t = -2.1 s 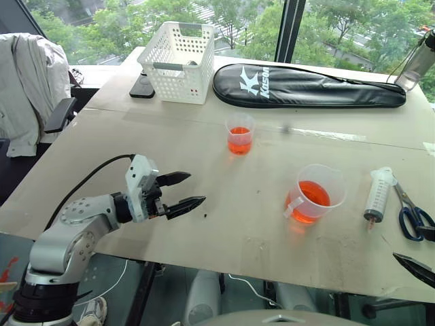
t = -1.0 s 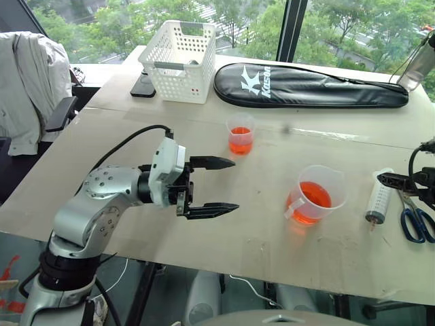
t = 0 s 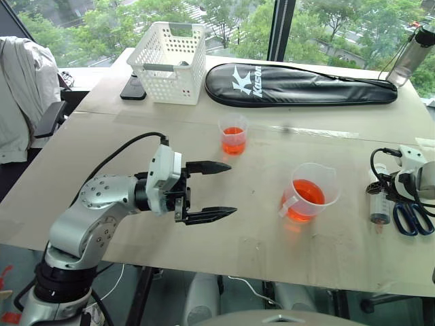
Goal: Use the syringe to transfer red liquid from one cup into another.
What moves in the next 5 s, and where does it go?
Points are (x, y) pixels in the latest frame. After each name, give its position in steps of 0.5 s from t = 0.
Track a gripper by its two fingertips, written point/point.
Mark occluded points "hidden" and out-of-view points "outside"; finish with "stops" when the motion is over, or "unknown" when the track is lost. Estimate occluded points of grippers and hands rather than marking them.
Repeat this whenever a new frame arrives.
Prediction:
clear plastic syringe: (379, 196) (369, 172) (355, 143) (334, 150) (316, 159) (317, 159) (317, 158) (317, 158) (318, 158) (319, 155) (319, 154)
left gripper: (238, 209)/(232, 168) (241, 194)/(233, 155) (245, 175)/(234, 138) (260, 151)/(248, 115) (306, 120)/(289, 91) (323, 128)/(312, 109) (326, 138)/(317, 129) (327, 137)/(318, 128) (329, 135)/(320, 126) (331, 131)/(322, 122) (328, 137)/(319, 125)
right gripper: (366, 191)/(387, 186) (352, 168)/(376, 164) (335, 140)/(362, 136) (313, 150)/(339, 145) (297, 162)/(321, 154) (298, 161)/(323, 153) stops

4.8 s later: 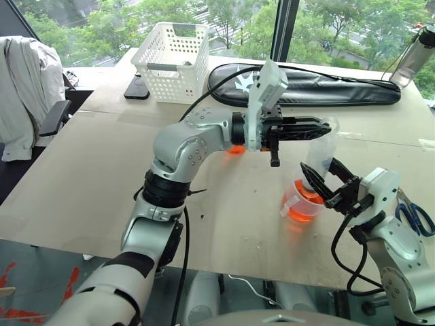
clear plastic syringe: (320, 154) (318, 153) (317, 152) (317, 151) (320, 150) (321, 148) (317, 150) (313, 151) (287, 115) (243, 58) (227, 67)
left gripper: (332, 130)/(323, 121) (323, 149)/(314, 131) (314, 168)/(306, 141) (313, 173)/(305, 148) (309, 166)/(307, 156) (312, 166)/(309, 153) (319, 163)/(313, 149) (325, 161)/(316, 146) (298, 116)/(287, 106) (251, 44)/(238, 44) (238, 62)/(227, 62)
right gripper: (300, 162)/(326, 155) (299, 161)/(324, 154) (297, 160)/(322, 153) (297, 160)/(322, 153) (299, 160)/(325, 152) (299, 159)/(326, 150) (294, 164)/(323, 149) (289, 168)/(321, 147) (292, 163)/(326, 136) (298, 152)/(330, 121) (275, 105)/(305, 76)

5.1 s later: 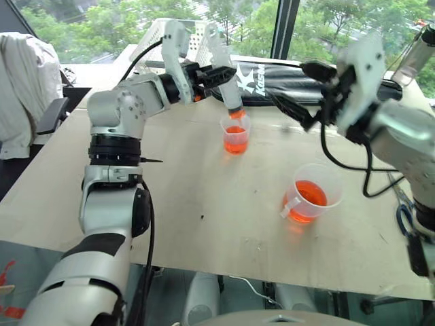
clear plastic syringe: (225, 73) (237, 90) (240, 97) (240, 97) (241, 97) (242, 95) (241, 96) (242, 96) (240, 98) (239, 99) (237, 102)
left gripper: (237, 70)/(227, 69) (249, 91)/(241, 85) (253, 98)/(243, 90) (253, 98)/(244, 91) (254, 100)/(245, 92) (255, 99)/(245, 92) (254, 99)/(245, 92) (254, 100)/(245, 93) (252, 101)/(243, 94) stops
right gripper: (268, 94)/(299, 65) (228, 58)/(260, 35) (230, 60)/(247, 48) (231, 63)/(248, 52) (234, 64)/(244, 55) (227, 72)/(252, 61) (232, 68)/(259, 59) (240, 67)/(268, 58) (245, 66)/(257, 62) (243, 67)/(254, 63) (239, 69)/(250, 65)

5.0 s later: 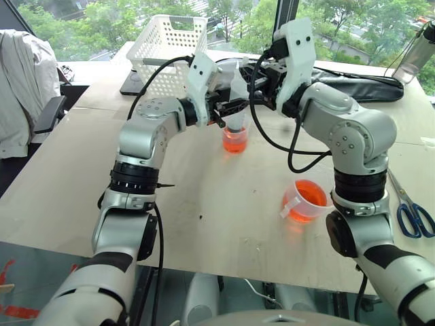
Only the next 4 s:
clear plastic syringe: (237, 102) (236, 108) (237, 111) (226, 75) (205, 68) (172, 109) (183, 152) (192, 160) (203, 163)
left gripper: (249, 102)/(241, 95) (248, 104)/(239, 97) (249, 105)/(241, 98) (239, 70)/(228, 64) (211, 49)/(202, 52) (176, 86)/(167, 88) (195, 140)/(187, 134) (199, 139)/(187, 133) (196, 143)/(177, 132)
right gripper: (239, 69)/(250, 65) (236, 77)/(248, 72) (236, 82)/(247, 77) (237, 81)/(259, 71) (252, 111)/(277, 92) (279, 174)/(297, 142) (298, 237)/(313, 192) (306, 237)/(328, 195) (343, 241)/(366, 205)

